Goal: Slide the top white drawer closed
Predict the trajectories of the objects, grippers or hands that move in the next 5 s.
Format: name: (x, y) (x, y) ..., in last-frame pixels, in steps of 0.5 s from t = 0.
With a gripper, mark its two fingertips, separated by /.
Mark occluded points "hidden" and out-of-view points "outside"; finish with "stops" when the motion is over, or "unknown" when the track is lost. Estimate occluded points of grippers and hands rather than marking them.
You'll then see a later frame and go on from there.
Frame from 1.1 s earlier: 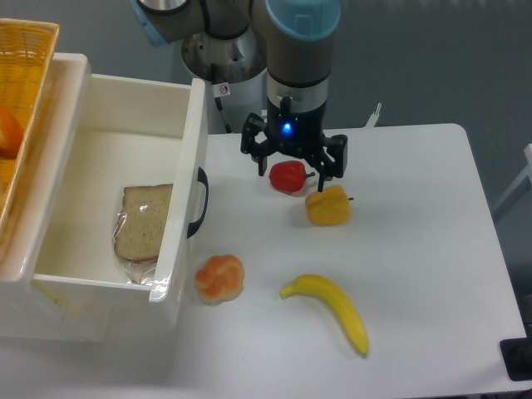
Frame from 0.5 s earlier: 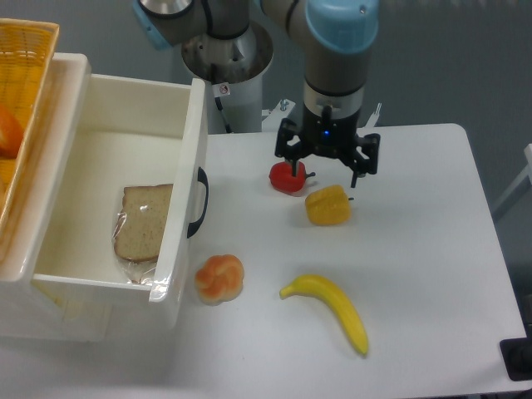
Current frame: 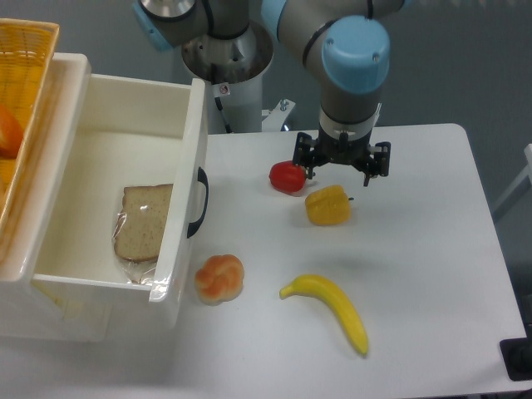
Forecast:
white drawer with black handle: (119, 196) (119, 196) (119, 196) (119, 196) (119, 196) (119, 196) (119, 196) (115, 197) (111, 196) (100, 193) (86, 191)
wrapped bread slice: (144, 227) (144, 227) (144, 227) (144, 227) (144, 227) (144, 227) (144, 227) (140, 228) (135, 228) (124, 225) (110, 223)
gripper: (364, 179)/(313, 173) (357, 195)/(308, 193) (315, 216)/(268, 210) (291, 229)/(245, 221) (279, 235)/(234, 225) (271, 237)/(226, 226) (262, 239)/(218, 227) (258, 239)/(213, 226) (255, 238)/(210, 225) (243, 238)/(198, 224) (227, 237)/(182, 221)

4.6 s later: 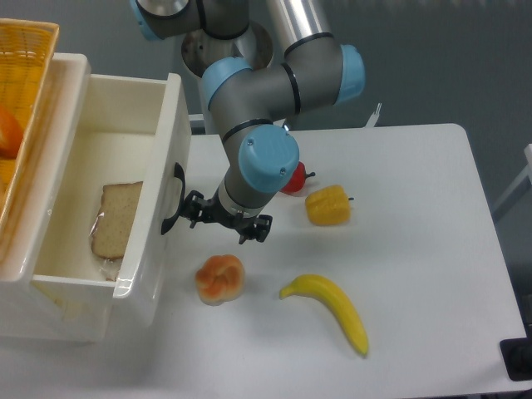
white drawer with black handle: (97, 193) (83, 191) (69, 189) (58, 187) (49, 187) (41, 186) (35, 186) (32, 187) stops
wrapped bread slice: (121, 224) (107, 222) (93, 221) (82, 219) (73, 219) hidden hidden hidden hidden hidden hidden
gripper: (239, 238)/(194, 224) (225, 236)/(179, 221) (213, 234)/(167, 218) (201, 233)/(156, 216) (192, 232)/(146, 215) (185, 231)/(139, 214) (178, 230)/(131, 213) (175, 230)/(128, 213) (171, 229)/(123, 213) (173, 229)/(125, 214) (244, 233)/(195, 219)

